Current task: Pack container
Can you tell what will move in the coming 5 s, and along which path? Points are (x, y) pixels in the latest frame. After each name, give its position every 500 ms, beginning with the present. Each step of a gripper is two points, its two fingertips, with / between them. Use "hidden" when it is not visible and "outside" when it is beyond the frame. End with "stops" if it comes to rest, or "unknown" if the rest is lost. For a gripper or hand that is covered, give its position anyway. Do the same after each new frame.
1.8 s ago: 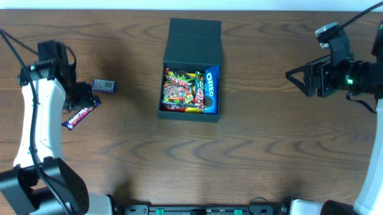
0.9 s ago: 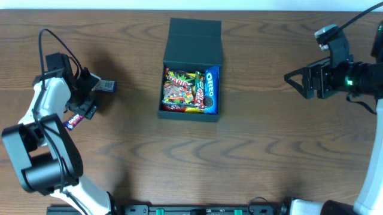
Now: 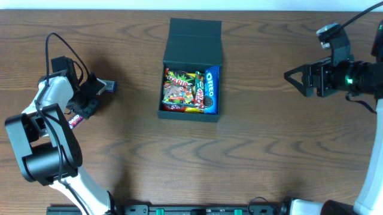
purple Dairy Milk bar: (83, 113) (84, 116) (82, 111) (112, 82) (148, 71) (174, 84) (190, 91) (189, 87) (190, 85) stops
robot's left gripper: (83, 109)/(93, 114) (86, 112)/(92, 116) (85, 111)/(91, 113) (88, 68)/(95, 65) (189, 68)/(196, 68) (187, 79)/(193, 78) (186, 84)/(192, 84) (182, 84)/(196, 84) (181, 65)/(198, 65) (92, 69)/(109, 60) (87, 92)/(100, 75)
robot's right gripper: (285, 75)/(306, 68) (285, 75)/(307, 67) (285, 74)/(307, 66) (286, 69)/(309, 61) (286, 68)/(309, 60) (286, 72)/(308, 63) stops

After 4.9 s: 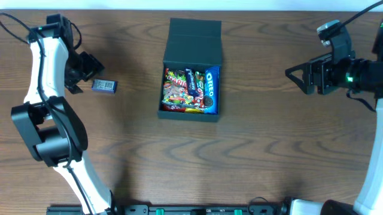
small blue pack with barcode: (104, 85) (104, 85) (104, 85) (104, 85) (104, 85) (104, 85) (108, 85) (159, 55) (169, 66) (174, 82) (176, 90)
robot's left gripper: (83, 92)/(100, 76) (94, 85)/(101, 66) (100, 90)/(104, 73) (106, 95)/(110, 79) (106, 92)/(109, 81) (106, 92)/(109, 83) (109, 89)/(112, 81) (154, 46)/(164, 43) (170, 76)/(181, 76) (170, 91)/(180, 91) (172, 95)/(182, 95)

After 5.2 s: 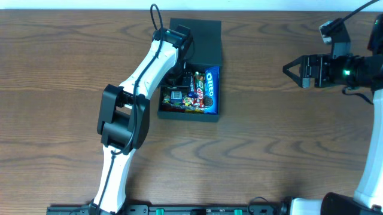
robot's left gripper: (171, 94)/(182, 94) (164, 84)/(182, 84) (184, 73)/(184, 73) (196, 87)/(197, 87) (191, 95)/(192, 95) (191, 95)/(191, 95) (162, 47)/(163, 47) (153, 49)/(153, 49) (160, 45)/(160, 45) (165, 51)/(165, 51) (168, 47)/(168, 46)
robot's right gripper: (284, 69)/(308, 66) (284, 69)/(308, 67) (284, 71)/(307, 69) (284, 73)/(306, 72) (284, 73)/(306, 72) (284, 73)/(306, 72) (298, 55)/(300, 55) (254, 47)/(254, 47) (231, 54)/(231, 54) (221, 58)/(221, 58) (213, 48)/(213, 48)

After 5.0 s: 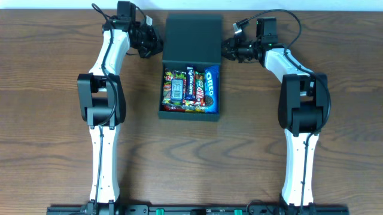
dark green box with hinged lid: (191, 67) (191, 59) (191, 64) (190, 86) (190, 91) stops
robot's left gripper: (168, 47)/(168, 46) (168, 29)/(169, 29) (167, 20)/(167, 20) (159, 30)/(160, 30) (141, 9)/(143, 10) outside/(152, 9) outside/(150, 9) (104, 3)/(140, 11) (67, 51)/(112, 58) (61, 118)/(104, 116) (66, 155)/(104, 148)
robot's right gripper: (214, 48)/(214, 48) (212, 35)/(212, 35) (217, 31)/(217, 31) (231, 50)/(231, 50) (248, 38)/(260, 34) (253, 44)/(288, 28) stops

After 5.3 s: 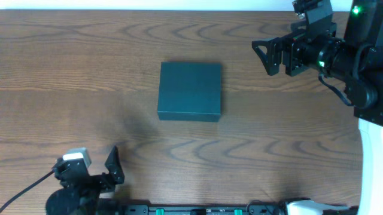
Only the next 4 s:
robot's left gripper: (81, 151)/(114, 145) (95, 145)/(124, 139) (98, 143)/(126, 137) stops
robot's right gripper: (253, 44)/(289, 28) (253, 44)/(289, 28) (253, 44)/(289, 28) (253, 44)/(289, 28) (258, 47)/(296, 31) (259, 107)/(295, 87) (253, 145)/(282, 129) (250, 148)/(278, 133) (250, 148)/(278, 133)

